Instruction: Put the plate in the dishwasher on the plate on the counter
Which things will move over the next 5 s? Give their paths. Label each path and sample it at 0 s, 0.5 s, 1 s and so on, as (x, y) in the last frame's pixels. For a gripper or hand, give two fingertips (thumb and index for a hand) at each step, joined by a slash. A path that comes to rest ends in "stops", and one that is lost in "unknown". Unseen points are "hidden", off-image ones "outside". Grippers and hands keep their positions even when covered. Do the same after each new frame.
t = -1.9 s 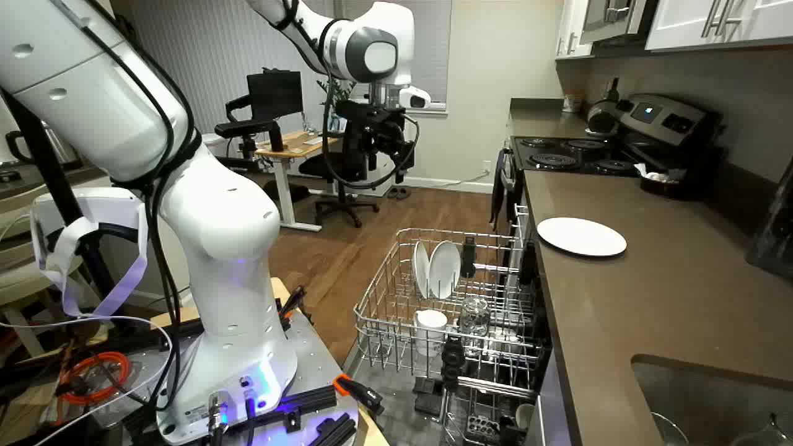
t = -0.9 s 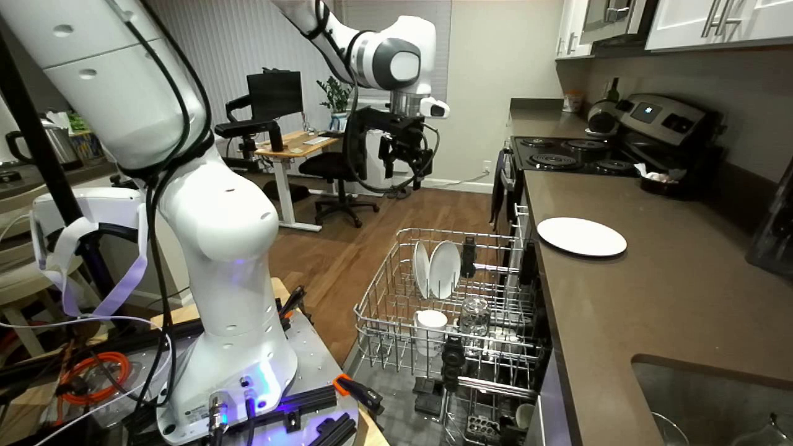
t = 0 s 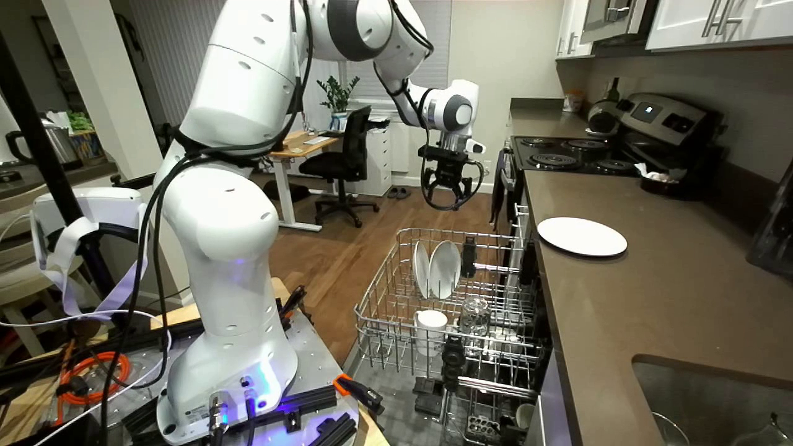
gripper: (455, 210)/(430, 203) (446, 230)/(423, 222) (444, 235)/(421, 227) (449, 241)/(427, 233) (451, 259)/(433, 250) (450, 261)/(435, 251) (446, 260)/(432, 250) (444, 258)/(430, 248) (437, 256)/(433, 253) (439, 255)/(438, 254) (435, 246)/(433, 245)

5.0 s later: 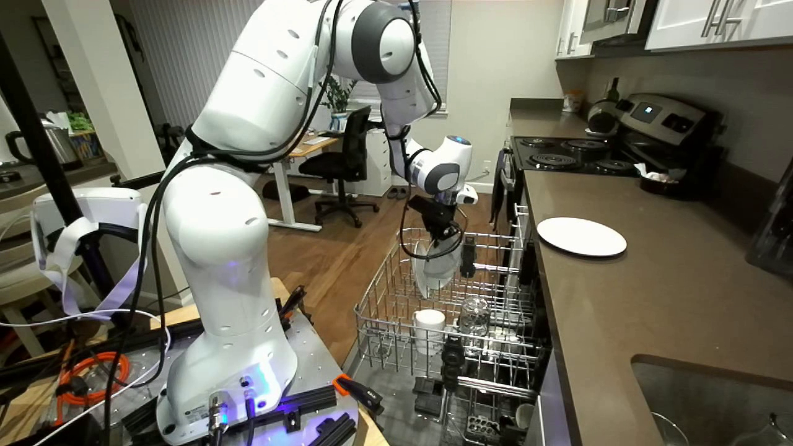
gripper: (435, 246)/(433, 245) (430, 231)/(428, 230) (429, 225)/(425, 222) (439, 243)/(425, 233) (455, 258)/(433, 244) (468, 257)/(445, 243) (463, 264)/(445, 247) (452, 262)/(443, 254) (448, 256)/(446, 255) (448, 248)/(446, 247) (436, 231)/(434, 230)

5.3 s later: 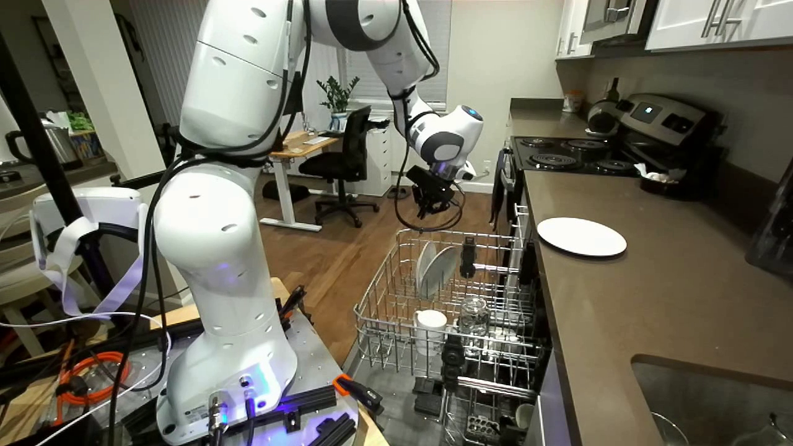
gripper: (421, 218)/(419, 217) (425, 225)/(416, 218) (441, 243)/(422, 229) (446, 247)/(426, 234) (447, 245)/(432, 238) (450, 246)/(432, 238) (445, 252)/(431, 245) (433, 249)/(430, 247) (436, 250)/(435, 249) (436, 247)/(435, 246) (436, 243)/(434, 242)

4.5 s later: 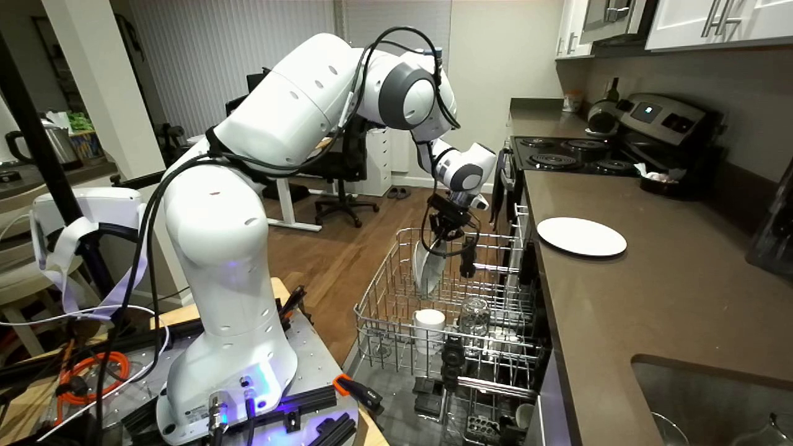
white plate: (432, 265) (432, 262) (430, 258) (428, 253) (427, 251) (425, 251) (425, 251) (432, 255) (439, 257) (442, 252) (447, 249)
gripper: (437, 247)/(435, 245) (436, 242)/(434, 241) (433, 236)/(432, 235) (430, 230)/(429, 229) (429, 230)/(428, 229) (426, 229)/(425, 229) (426, 229)/(425, 229) (433, 229)/(432, 229) (439, 233)/(437, 232) (437, 228)/(436, 228) (442, 224)/(440, 224)

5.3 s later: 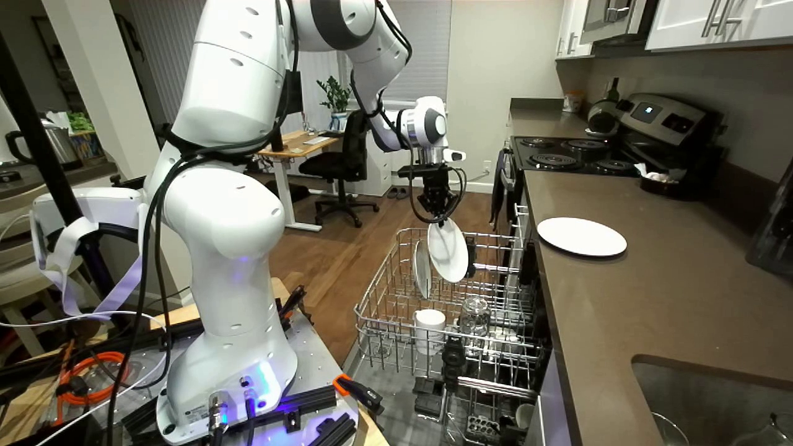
white plate: (447, 250) (449, 251) (459, 238) (477, 219) (495, 207) (518, 203) (546, 210) (568, 216) (581, 220) (589, 225) (586, 227)
human hand: outside outside outside outside outside outside (2, 102)/(15, 113) (15, 106)/(32, 116) (27, 114)/(48, 124) (30, 123)/(54, 134) (20, 123)/(41, 137)
gripper: (441, 226)/(439, 226) (441, 228)/(440, 228) (446, 218)/(444, 218) (461, 199)/(460, 200) (475, 190)/(474, 192) (495, 189)/(494, 190) (522, 196)/(520, 198) (543, 203)/(541, 205) (554, 205)/(552, 207) (561, 210)/(559, 212) (566, 210)/(555, 220)

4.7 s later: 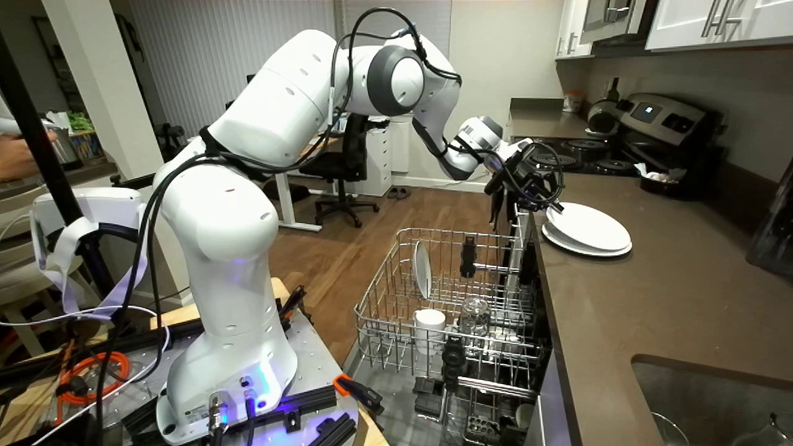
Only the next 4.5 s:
human hand: (30, 125)/(53, 138) (12, 121)/(31, 136) (9, 120)/(26, 134) (11, 120)/(30, 135) (8, 117)/(27, 131) (6, 113)/(24, 127) (3, 110)/(19, 123) outside outside outside
gripper: (563, 210)/(558, 214) (569, 206)/(552, 220) (562, 203)/(541, 220) (561, 207)/(540, 223) (563, 209)/(540, 224) (562, 206)/(538, 221) (559, 207)/(534, 221) (558, 204)/(531, 218) (530, 199)/(503, 211) (470, 182)/(447, 194)

